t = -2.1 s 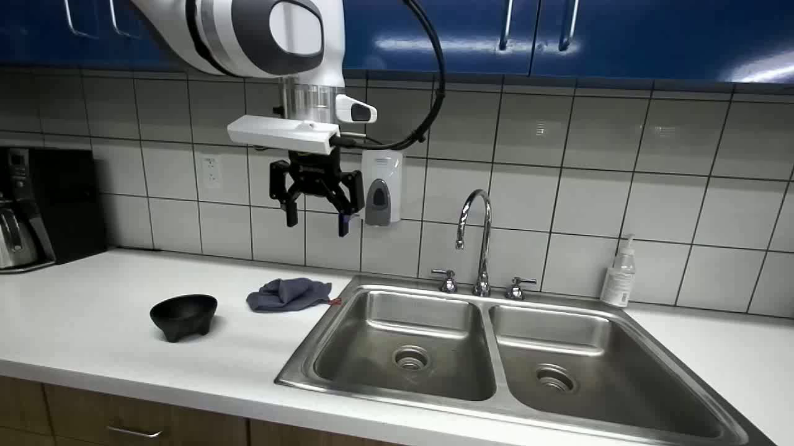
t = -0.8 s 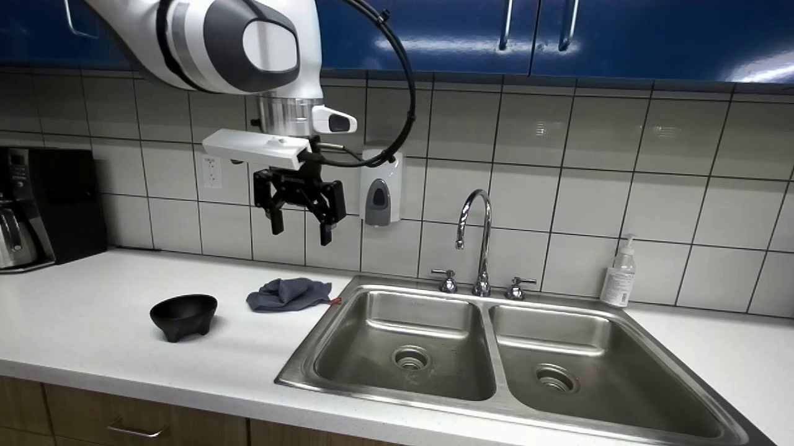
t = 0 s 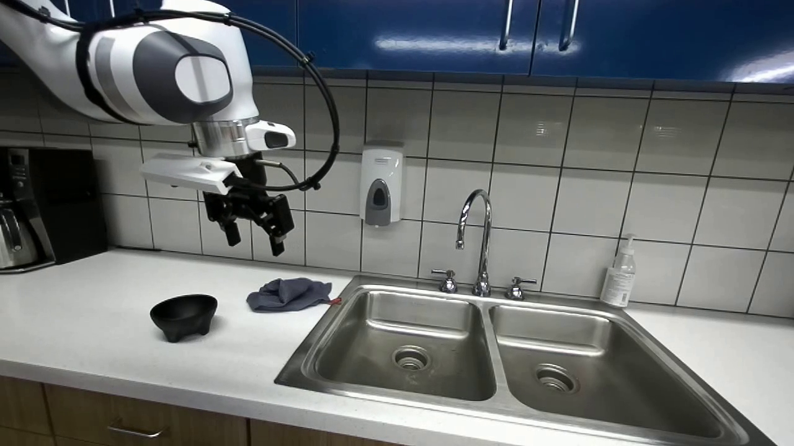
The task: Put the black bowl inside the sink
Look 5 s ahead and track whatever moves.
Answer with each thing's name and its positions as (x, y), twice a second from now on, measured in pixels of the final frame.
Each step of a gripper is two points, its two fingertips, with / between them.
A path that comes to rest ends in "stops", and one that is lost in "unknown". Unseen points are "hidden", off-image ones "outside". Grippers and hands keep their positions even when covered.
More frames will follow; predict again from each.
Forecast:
black bowl: (184, 317) (184, 317) (184, 317) (184, 317) (184, 317) (184, 317) (184, 317) (183, 317) (182, 316) (185, 310) (188, 299)
gripper: (279, 252)/(236, 245) (239, 251)/(197, 245) (203, 263)/(163, 258) (186, 286)/(146, 280) (188, 297)/(151, 293) (197, 301)/(163, 297) (211, 312)/(179, 306) (216, 319)/(189, 313) (210, 323)/(201, 320) (208, 314)/(204, 313) (206, 301)/(203, 301)

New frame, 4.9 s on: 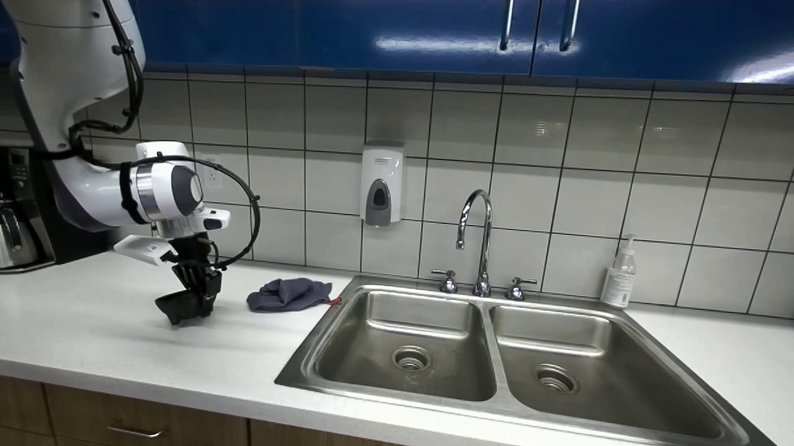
black bowl: (186, 305) (192, 282) (235, 277) (281, 273) (314, 283) (345, 294) (356, 311) (366, 329) (375, 345) (375, 352) (375, 359)
gripper: (206, 306)/(204, 305) (212, 285)/(209, 284) (255, 276)/(252, 275) (302, 281)/(299, 280) (338, 289)/(336, 288) (366, 304)/(363, 303) (388, 322)/(386, 321) (391, 343)/(389, 341) (392, 359)/(390, 357) (392, 373)/(389, 370) (392, 374)/(389, 372)

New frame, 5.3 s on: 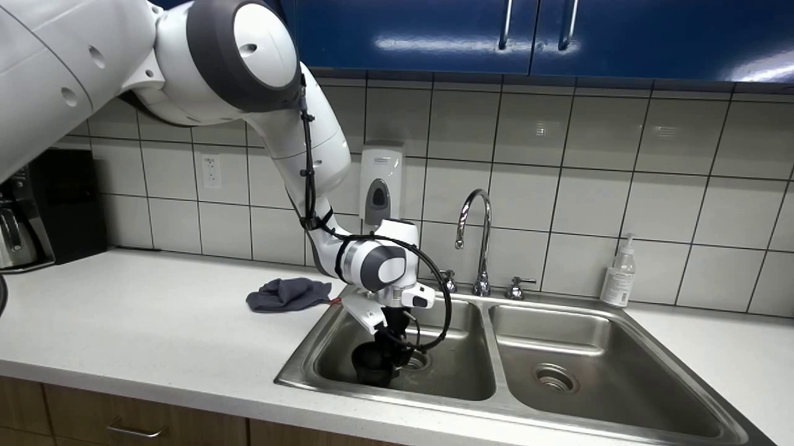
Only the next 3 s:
gripper: (394, 379)/(385, 370) (404, 373)/(383, 355) (412, 347)/(390, 330) (408, 312)/(384, 297) (386, 287)/(358, 274) (360, 268)/(326, 255) (338, 247)/(299, 233)

